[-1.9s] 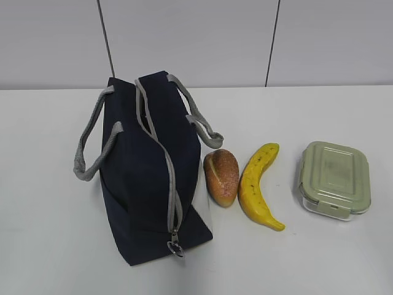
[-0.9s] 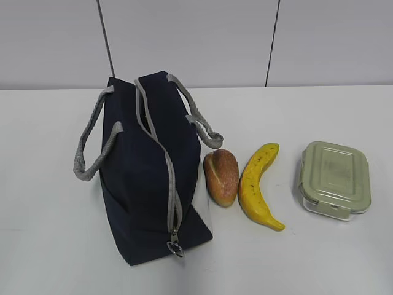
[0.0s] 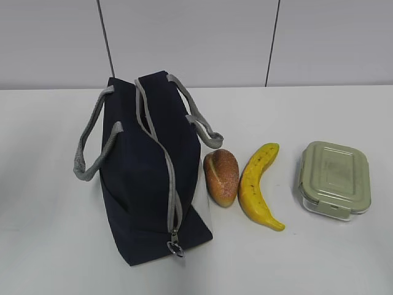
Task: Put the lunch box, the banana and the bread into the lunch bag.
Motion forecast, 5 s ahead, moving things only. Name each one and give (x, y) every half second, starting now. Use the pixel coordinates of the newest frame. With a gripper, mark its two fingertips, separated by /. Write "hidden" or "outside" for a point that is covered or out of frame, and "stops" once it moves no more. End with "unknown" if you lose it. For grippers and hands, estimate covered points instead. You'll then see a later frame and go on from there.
navy lunch bag: (151, 168) (151, 168) (151, 168) (150, 167) (147, 164) (147, 160) (147, 155) (146, 153) stops
robot's left gripper: outside (40, 117)/(69, 104) (97, 115)/(125, 101) (108, 124)/(136, 113) (119, 115)/(120, 115) (113, 121)/(113, 121) (115, 112)/(115, 112) (115, 112)/(115, 112) (112, 107)/(112, 107) stops
robot's right gripper: outside outside outside outside outside outside outside outside outside (375, 186)/outside (366, 171)/outside

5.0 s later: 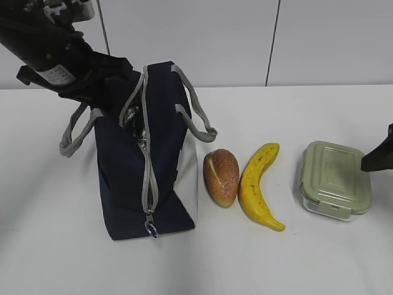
navy lunch bag: (144, 152) (144, 152) (144, 152) (144, 152) (144, 152) (144, 152) (145, 152) (146, 151) (145, 144) (141, 139) (145, 141)
green-lidded lunch box: (335, 180) (335, 180) (335, 180) (335, 180) (324, 178) (311, 170) (296, 143) (281, 115) (246, 78) (184, 57) (178, 99)
robot's left gripper: (112, 106)/(112, 106) (112, 106)/(112, 106) (112, 106)/(112, 106) (112, 106)/(112, 106) (111, 106)/(111, 106) (110, 106)/(110, 106) (111, 107)/(111, 107) (114, 107)/(114, 107) (118, 98)/(118, 98) (117, 88)/(117, 88) (118, 87)/(118, 87)
robot's right gripper: (366, 171)/outside (360, 161)/(386, 177) (355, 170)/(384, 187) (343, 178)/(371, 196) (331, 178)/(355, 197) (327, 174)/(341, 189) (323, 166)/(335, 181) (313, 121)/(319, 139) (258, 80)/(264, 99) (199, 40)/(208, 61) (189, 104)/(202, 117)

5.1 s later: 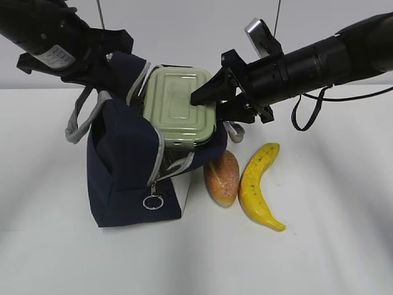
navy lunch bag: (146, 141) (146, 141) (144, 144) (143, 147) (143, 148) (142, 148) stops
green-lidded lunch box: (179, 108) (156, 116) (145, 136) (141, 146) (142, 153) (142, 157) stops
robot's left gripper: (118, 87)/(118, 87) (118, 88)/(118, 88) (117, 90)/(117, 90) (117, 91)/(117, 91) (113, 97)/(113, 97) (111, 102)/(111, 102) (109, 105)/(109, 105) stops
robot's right gripper: (190, 106)/(203, 118) (161, 115)/(175, 127) (150, 146)/(165, 156) (149, 153)/(167, 164) (141, 139)/(160, 152) (174, 90)/(197, 97) (247, 145)/(274, 142) (240, 171)/(268, 172) (244, 162)/(270, 168) (245, 171)/(270, 180) (246, 167)/(260, 172)

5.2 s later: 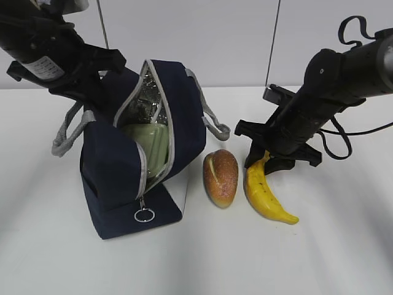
yellow banana: (266, 189) (252, 127) (212, 102) (156, 125) (134, 138) (133, 141) (133, 144) stops
brown bread roll: (220, 178) (220, 178) (220, 178) (220, 178) (220, 178) (220, 178) (220, 178) (220, 178) (219, 178) (231, 183) (266, 138)
robot's right gripper: (246, 167)/(260, 172) (242, 124)/(256, 126) (171, 49)/(185, 57) (132, 110)/(147, 119) (125, 97)/(152, 117) (182, 81)/(207, 86) (226, 131)/(253, 129) (213, 155)/(248, 156) (201, 176)/(234, 180) (213, 179)/(233, 179) (261, 142)/(280, 134)

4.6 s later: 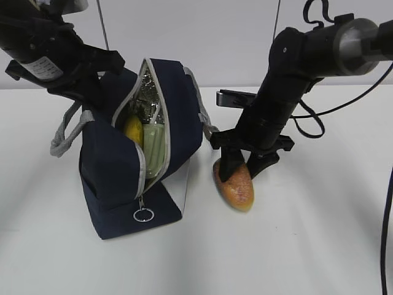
navy lunch bag: (137, 147) (137, 147) (137, 147) (137, 147) (137, 148) (138, 148) (138, 148) (138, 148) (138, 148) (139, 148) (147, 143)
brown bread roll: (234, 184) (270, 128) (200, 120) (144, 113) (146, 116) (150, 119) (150, 124) (149, 136) (150, 140) (150, 140) (156, 139)
robot's left gripper: (106, 105)/(106, 105) (106, 105)/(106, 105) (106, 105)/(106, 105) (106, 105)/(106, 105) (106, 105)/(106, 105) (106, 105)/(106, 105) (106, 105)/(106, 105) (106, 105)/(106, 105) (106, 105)/(106, 105) (106, 105)/(106, 105) (122, 104)/(122, 104)
robot's right gripper: (223, 180)/(243, 178) (258, 122)/(279, 115) (154, 88)/(176, 94) (130, 105)/(155, 114) (130, 107)/(158, 116) (133, 111)/(163, 118) (132, 113)/(162, 120) (130, 113)/(163, 121) (180, 82)/(210, 83) (174, 110)/(198, 112) (182, 103)/(183, 103)

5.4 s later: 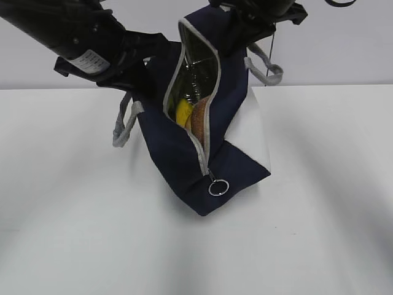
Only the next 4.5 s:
navy lunch bag: (201, 112) (205, 123) (209, 133) (206, 136) (202, 138) (198, 138) stops
green-lidded lunch box: hidden hidden (212, 151) (208, 154) (203, 156) (198, 157) stops
brown bread roll: (200, 123) (204, 134) (208, 144) (211, 144) (210, 142) (205, 142) stops
robot's left gripper: (155, 91)/(155, 91) (170, 88)/(170, 88) (175, 83)/(175, 83) (175, 78)/(175, 78) (148, 96)/(177, 93) (122, 64)/(145, 65) (80, 121)/(101, 130) (75, 118)/(94, 127) (75, 120)/(93, 129) (75, 122)/(91, 131)
robot's right gripper: (222, 53)/(223, 53) (241, 97)/(241, 97) (244, 99)/(244, 99) (243, 99)/(243, 99) (223, 100)/(246, 98) (237, 89)/(263, 86) (238, 190)/(256, 174) (224, 269)/(233, 240) (210, 272)/(220, 247) (200, 263)/(208, 236)

